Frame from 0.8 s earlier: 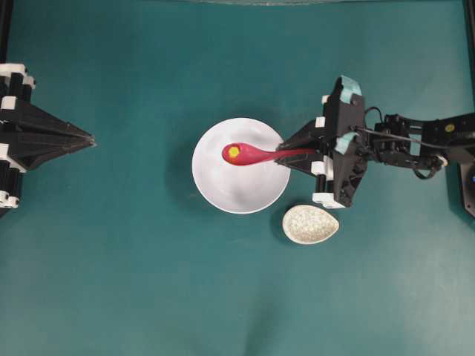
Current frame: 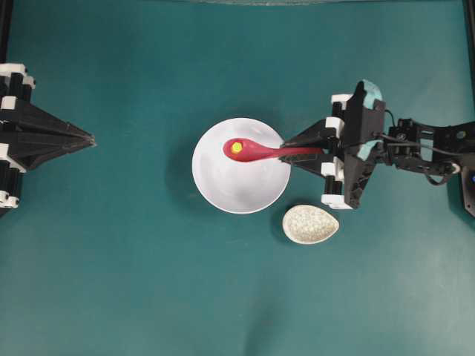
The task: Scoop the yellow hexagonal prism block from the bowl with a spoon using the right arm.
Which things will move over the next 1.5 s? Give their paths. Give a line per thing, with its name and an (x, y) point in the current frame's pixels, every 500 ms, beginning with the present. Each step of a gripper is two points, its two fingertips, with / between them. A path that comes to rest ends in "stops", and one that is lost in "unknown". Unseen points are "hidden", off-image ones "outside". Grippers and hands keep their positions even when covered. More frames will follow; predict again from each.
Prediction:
red spoon: (261, 151) (267, 138) stops
yellow hexagonal block: (237, 148) (245, 135) stops
robot's right gripper: (285, 166)/(288, 138) (293, 152)/(296, 123) stops

